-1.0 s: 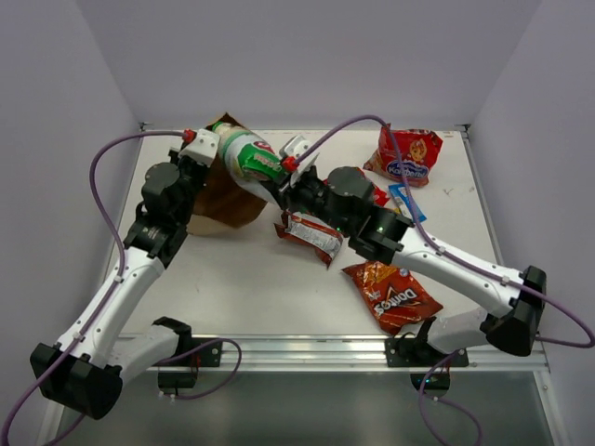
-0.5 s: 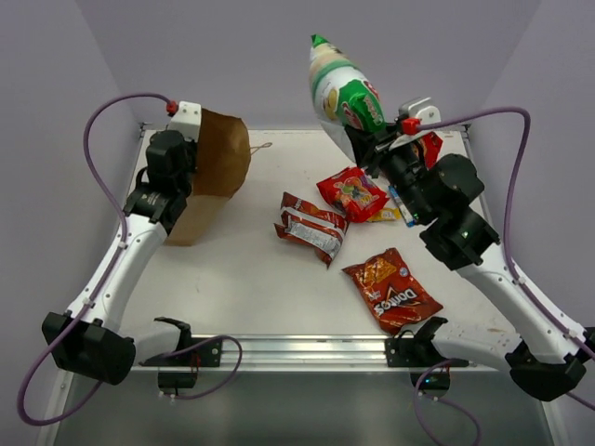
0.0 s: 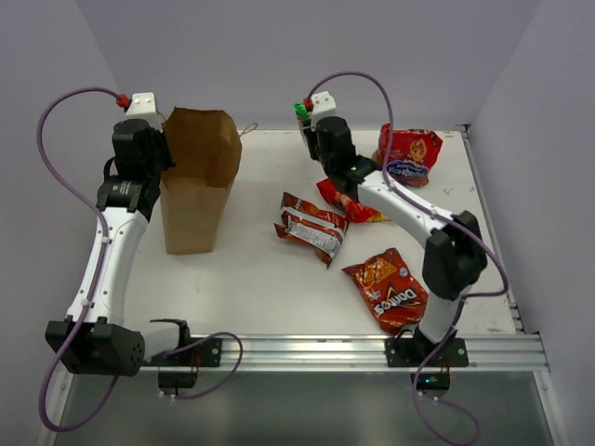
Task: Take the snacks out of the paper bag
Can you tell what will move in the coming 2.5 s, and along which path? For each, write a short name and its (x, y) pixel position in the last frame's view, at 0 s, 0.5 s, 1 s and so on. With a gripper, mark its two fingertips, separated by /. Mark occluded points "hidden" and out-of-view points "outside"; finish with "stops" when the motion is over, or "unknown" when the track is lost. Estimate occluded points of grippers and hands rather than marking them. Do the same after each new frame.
green and white chips bag: (314, 135) (305, 155) (299, 168) stops
robot's left gripper: (159, 147)/(159, 147) (168, 147)/(168, 147) (144, 151)/(164, 147) (102, 140)/(146, 131) (91, 179)/(142, 175) (99, 189)/(147, 184)
robot's right gripper: (314, 136)/(323, 133) (285, 160)/(314, 151) (320, 141)/(356, 132) (418, 165)/(462, 162) (474, 201)/(520, 200) (470, 209)/(515, 209)

